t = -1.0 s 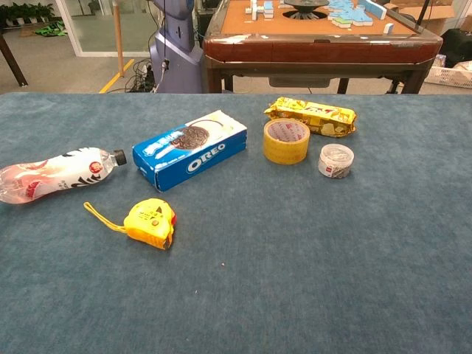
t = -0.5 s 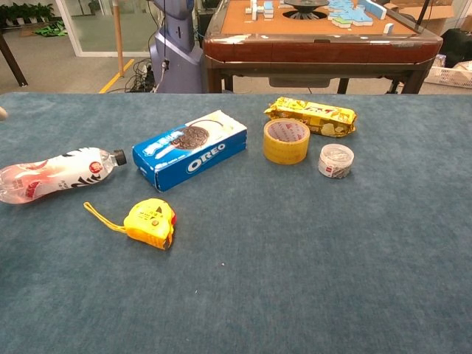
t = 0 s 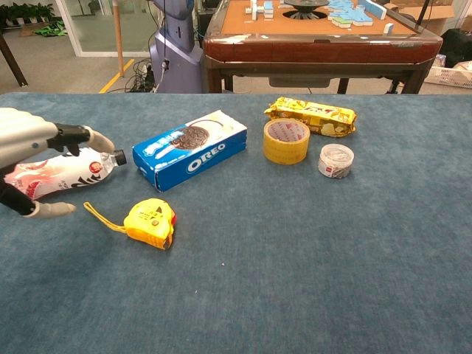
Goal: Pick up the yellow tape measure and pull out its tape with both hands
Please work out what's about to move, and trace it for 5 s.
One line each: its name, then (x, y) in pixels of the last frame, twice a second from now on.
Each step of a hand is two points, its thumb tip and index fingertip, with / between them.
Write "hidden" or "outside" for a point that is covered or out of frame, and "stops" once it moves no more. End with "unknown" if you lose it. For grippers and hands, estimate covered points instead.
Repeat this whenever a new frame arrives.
yellow tape measure: (150, 223) (150, 223) (150, 223) (150, 223) (154, 222) (148, 187) (167, 135) (193, 115) (207, 103) (205, 100) (200, 101)
left robot hand: (74, 208)/(113, 150) (117, 234)/(158, 181) (131, 238)/(170, 191) (139, 240)/(171, 200) (147, 239)/(170, 201) (142, 202)/(160, 166) (160, 148)/(173, 112) (188, 126)/(195, 92) (205, 113)/(205, 80) (203, 110)/(204, 78) (196, 111)/(197, 79)
right robot hand: outside outside outside outside outside outside (375, 101)/(348, 34) (268, 101)/(247, 34) (229, 95)/(214, 32) (226, 93)/(214, 31) (233, 73)/(223, 25)

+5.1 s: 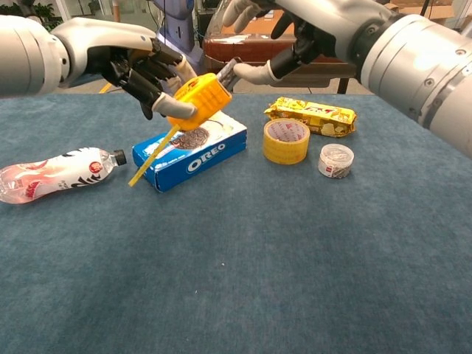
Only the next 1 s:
right robot hand: (235, 69)/(226, 24) (239, 59)/(236, 39) (248, 46)/(247, 39)

